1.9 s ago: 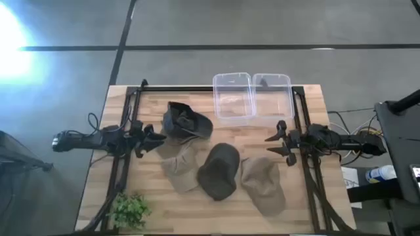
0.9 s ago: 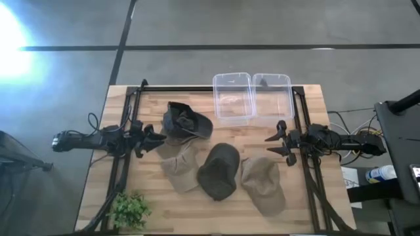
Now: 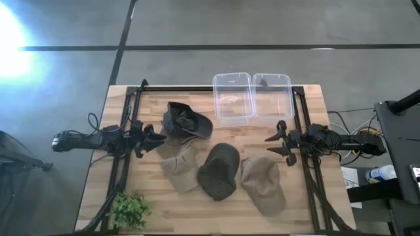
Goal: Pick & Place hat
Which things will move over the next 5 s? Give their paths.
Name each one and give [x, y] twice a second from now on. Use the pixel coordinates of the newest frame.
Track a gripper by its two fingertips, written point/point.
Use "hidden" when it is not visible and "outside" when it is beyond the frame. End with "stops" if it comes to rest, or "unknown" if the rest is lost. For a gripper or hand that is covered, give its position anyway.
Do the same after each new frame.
brown baseball cap: [262, 185] [262, 185] [262, 185] [262, 185] [262, 185] [263, 185] [263, 186] [264, 186] [259, 181] [255, 178] [254, 178]
robot's right gripper: [267, 149]/[265, 142] [267, 148]/[265, 143] [273, 136]/[269, 136] [261, 149]/[260, 151] [265, 176]/[267, 177] [272, 200]/[277, 198] [280, 221]/[285, 216] [284, 219]/[290, 216] [274, 207]/[280, 204] [263, 180]/[269, 178] [268, 155]/[275, 154]

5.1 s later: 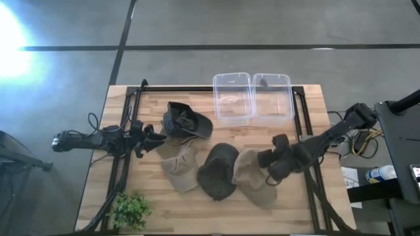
brown baseball cap: [254, 178] [254, 178] [254, 178] [255, 178] [251, 172] [243, 160] [237, 150] [230, 149] [227, 148] [228, 131] [256, 92]
tan baseball cap: [180, 170] [180, 170] [180, 170] [180, 170] [180, 170] [177, 168] [175, 167] [170, 165] [167, 164] stops
khaki baseball cap: [175, 138] [175, 138] [175, 138] [175, 138] [175, 138] [173, 137] [172, 136] [170, 134] stops
charcoal baseball cap: [218, 172] [218, 172] [218, 172] [218, 172] [216, 170] [211, 167] [209, 165] [203, 166] [200, 167] stops
robot's right gripper: [266, 154]/[272, 153] [262, 184]/[267, 183] [272, 210]/[277, 208] [272, 216]/[277, 214] [262, 198]/[266, 197] [256, 180]/[260, 179] [252, 157]/[257, 157] [246, 157]/[248, 157] [245, 156]/[245, 156] [247, 141]/[247, 141] [276, 98]/[276, 98]

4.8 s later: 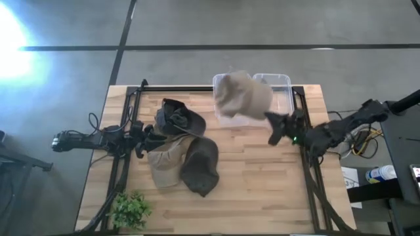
brown baseball cap: [243, 96] [276, 87] [275, 93] [275, 99] [275, 103] stops
robot's left gripper: [166, 139]/[165, 143] [166, 139]/[165, 143] [166, 139]/[165, 143] [166, 139]/[165, 143] [166, 139]/[165, 143] [166, 139]/[165, 143] [166, 139]/[165, 143] [166, 139]/[164, 143] [166, 139]/[165, 143] [163, 130]/[161, 131] [161, 161]/[162, 162]
robot's right gripper: [266, 111]/[266, 111] [290, 94]/[290, 94] [288, 102]/[288, 102] [282, 99]/[282, 99] [283, 101]/[283, 101] [288, 102]/[289, 102] [294, 91]/[301, 91] [278, 104]/[283, 101] [261, 138]/[265, 134] [247, 163]/[251, 160] [223, 181]/[226, 178]

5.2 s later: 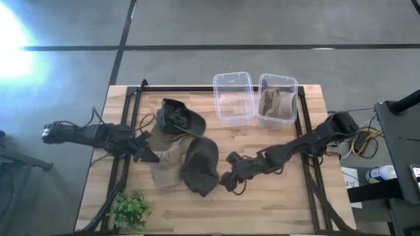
tan baseball cap: [167, 164] [168, 164] [182, 168] [196, 172] [195, 172] [193, 173] [192, 173] [214, 149] [250, 108] [277, 94] [278, 105]
charcoal baseball cap: [199, 167] [199, 167] [217, 171] [234, 175] [234, 174] [232, 171] [232, 169] stops
robot's left gripper: [160, 161]/[160, 162] [153, 168]/[153, 171] [186, 178]/[186, 180] [194, 173]/[195, 176] [190, 157]/[191, 160] [183, 161]/[184, 164] [186, 180]/[187, 183] [189, 180]/[190, 182] [195, 164]/[196, 166] [195, 159]/[196, 162] [196, 155]/[197, 158]
robot's right gripper: [219, 183]/[222, 180] [205, 180]/[210, 177] [218, 185]/[223, 183] [228, 193]/[233, 192] [209, 197]/[213, 197] [195, 197]/[200, 197] [197, 183]/[202, 182] [208, 173]/[209, 173] [250, 123]/[250, 123] [289, 100]/[289, 100] [271, 116]/[271, 116]

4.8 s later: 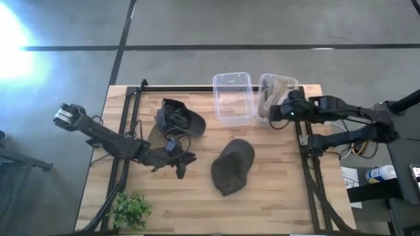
tan baseball cap: [278, 100] [277, 114] stops
khaki baseball cap: [167, 132] [167, 132] [167, 132] [167, 132] [167, 132] [167, 132] [167, 132] [167, 132] [175, 137] [184, 143] [187, 124]
black baseball cap: [179, 119] [179, 119] [179, 119] [179, 119] [179, 119] [179, 119] [179, 119] [179, 119] [185, 124] [192, 130] [210, 130]
clear plastic bin: [277, 101] [277, 109] stops
robot's left gripper: [196, 156]/[197, 158] [196, 156]/[197, 158] [196, 156]/[197, 158] [197, 155]/[198, 158] [173, 147]/[174, 150] [169, 152]/[172, 155] [171, 153]/[175, 159] [171, 146]/[176, 152] [171, 144]/[174, 147] [178, 153]/[178, 153] [176, 132]/[176, 132]
robot's right gripper: [279, 111]/[279, 111] [271, 119]/[271, 119] [279, 119]/[285, 119] [265, 127]/[270, 125] [230, 164]/[233, 161] [218, 169]/[221, 164] [235, 171]/[238, 166] [242, 167]/[245, 162] [244, 166]/[247, 162] [240, 166]/[243, 162] [228, 162]/[230, 159]

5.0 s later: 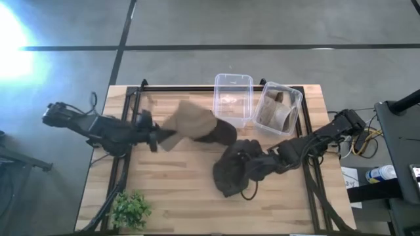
khaki baseball cap: [187, 124] [161, 92] [179, 96] [197, 100] [208, 104] [210, 106] [231, 106] [268, 107] [281, 109] [278, 112] [275, 115]
robot's left gripper: [176, 132]/[176, 132] [147, 106]/[147, 106] [153, 111]/[153, 112] [174, 109]/[174, 109] [194, 114]/[194, 114] [194, 121]/[193, 122] [197, 127]/[194, 134] [195, 139]/[194, 143] [195, 138]/[194, 143] [195, 140]/[194, 144] [194, 145]/[193, 149]
robot's right gripper: [228, 162]/[230, 159] [209, 140]/[211, 137] [200, 135]/[200, 129] [204, 134]/[202, 126] [207, 132]/[205, 126] [205, 128]/[205, 127] [224, 116]/[224, 116] [275, 114]/[276, 114] [278, 123]/[278, 124] [274, 118]/[275, 118] [266, 126]/[267, 126]

